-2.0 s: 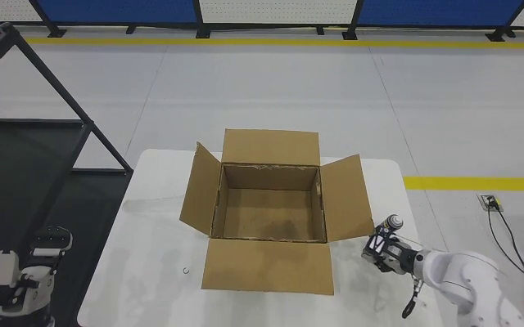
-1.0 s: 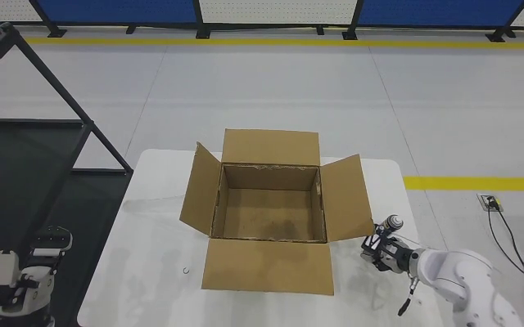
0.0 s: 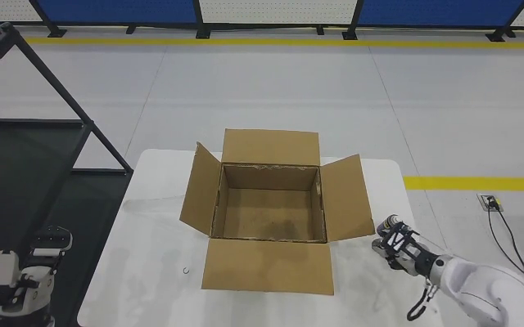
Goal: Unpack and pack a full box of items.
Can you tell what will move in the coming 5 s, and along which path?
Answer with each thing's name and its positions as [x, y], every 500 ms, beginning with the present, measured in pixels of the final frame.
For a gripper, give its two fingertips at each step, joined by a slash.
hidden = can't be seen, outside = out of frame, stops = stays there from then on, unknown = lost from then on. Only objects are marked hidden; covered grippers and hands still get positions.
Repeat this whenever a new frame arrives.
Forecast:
small metal cylinder: [382, 246] [405, 233] [359, 217] hidden hidden hidden hidden hidden hidden hidden hidden
robot's right gripper: [374, 245]/[381, 237] [397, 234]/[407, 224] [350, 218]/[359, 206] [272, 200]/[279, 188] [249, 189]/[255, 179] [248, 193]/[254, 183] [244, 202]/[250, 194] [248, 202]/[253, 195] [251, 206]/[257, 199] [246, 215]/[264, 193] [240, 207]/[267, 177]

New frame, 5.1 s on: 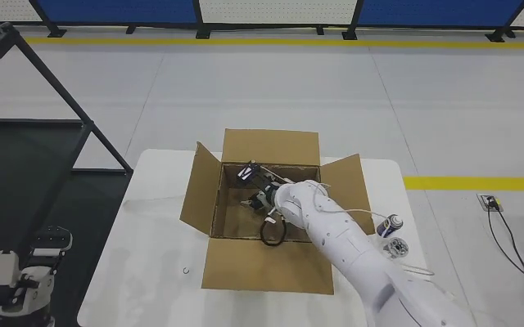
round silver metal hub: [395, 249] [395, 249] [395, 249] hidden [395, 249] [395, 249] [395, 249] [395, 249] [399, 244] [411, 230] [403, 217]
robot's right gripper: [240, 206]/[268, 176] [239, 204]/[268, 172] [245, 211]/[276, 175] [255, 203]/[290, 164] [363, 215]/[417, 188] [393, 249]/[444, 230] [378, 254]/[424, 231] [382, 254]/[423, 235] [386, 248]/[407, 237] [400, 230]/[418, 222] [402, 212]/[424, 202]

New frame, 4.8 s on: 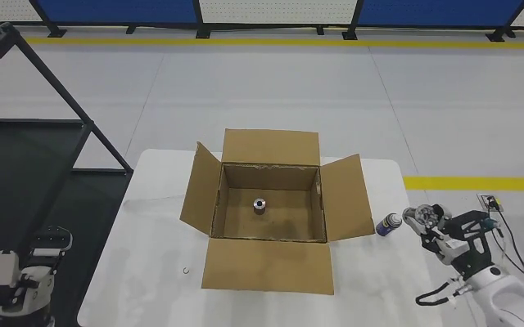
round silver metal hub: [423, 217] [373, 217] [314, 219] [289, 203] [281, 199] [280, 199] [279, 201] stops
robot's right gripper: [408, 216]/[429, 208] [363, 218]/[384, 203] [297, 233]/[314, 213] [277, 201]/[293, 188] [272, 199]/[287, 187] [275, 203]/[289, 192] [269, 204]/[283, 193] [268, 207]/[285, 193] [260, 211]/[294, 185] [296, 206]/[345, 181] [391, 224]/[448, 221]

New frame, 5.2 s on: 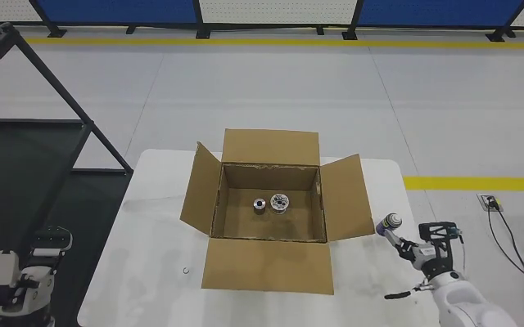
blue spray can: [389, 225] [392, 222] [395, 214] [398, 190] [335, 182] hidden hidden hidden [269, 224] stops
robot's right gripper: [382, 231]/[432, 227] [375, 225]/[415, 221] [392, 210]/[404, 210] [410, 184]/[424, 185] [318, 179]/[332, 172] [263, 200]/[273, 190] [254, 210]/[262, 201] [258, 220]/[265, 210] [251, 234]/[274, 202] [251, 228]/[284, 190] [251, 228]/[284, 190]

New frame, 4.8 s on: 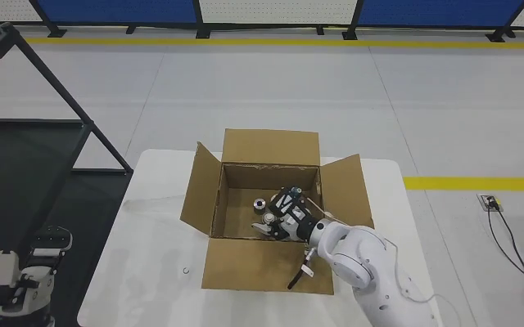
robot's left gripper: [55, 228]/[2, 256] [88, 211]/[49, 239] [145, 207]/[136, 214] [172, 210]/[170, 218] [196, 208]/[199, 216] [219, 204]/[228, 207] [235, 207]/[245, 204] [243, 210]/[256, 207] [245, 212]/[258, 209] [227, 203]/[222, 209] [165, 239]/[157, 254]
robot's right gripper: [251, 228]/[284, 190] [255, 216]/[288, 182] [364, 192]/[369, 169] [376, 203]/[378, 195] [355, 208]/[353, 193] [311, 209]/[309, 191] [285, 210]/[288, 194] [280, 216]/[286, 198] [279, 221]/[287, 199] [293, 210]/[294, 184] [322, 185]/[325, 169]

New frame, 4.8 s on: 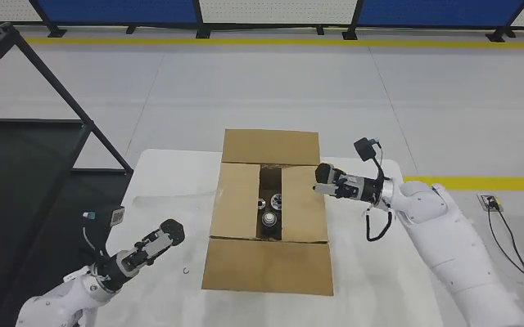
robot's left gripper: [180, 225]/[167, 239] [165, 239]/[157, 253] [184, 254]/[182, 263] [201, 271]/[199, 282] [208, 274]/[209, 285] [208, 274]/[209, 285] [224, 269]/[226, 278] [224, 265]/[223, 277] [224, 265]/[222, 277] [221, 264]/[218, 275] [219, 263]/[216, 274]
robot's right gripper: [315, 189]/[317, 170] [321, 186]/[324, 169] [312, 149]/[326, 150] [308, 143]/[323, 150] [309, 139]/[321, 151] [309, 139]/[321, 151] [323, 129]/[332, 138] [315, 136]/[328, 145] [313, 137]/[327, 146] [313, 137]/[326, 147] [301, 141]/[316, 150]

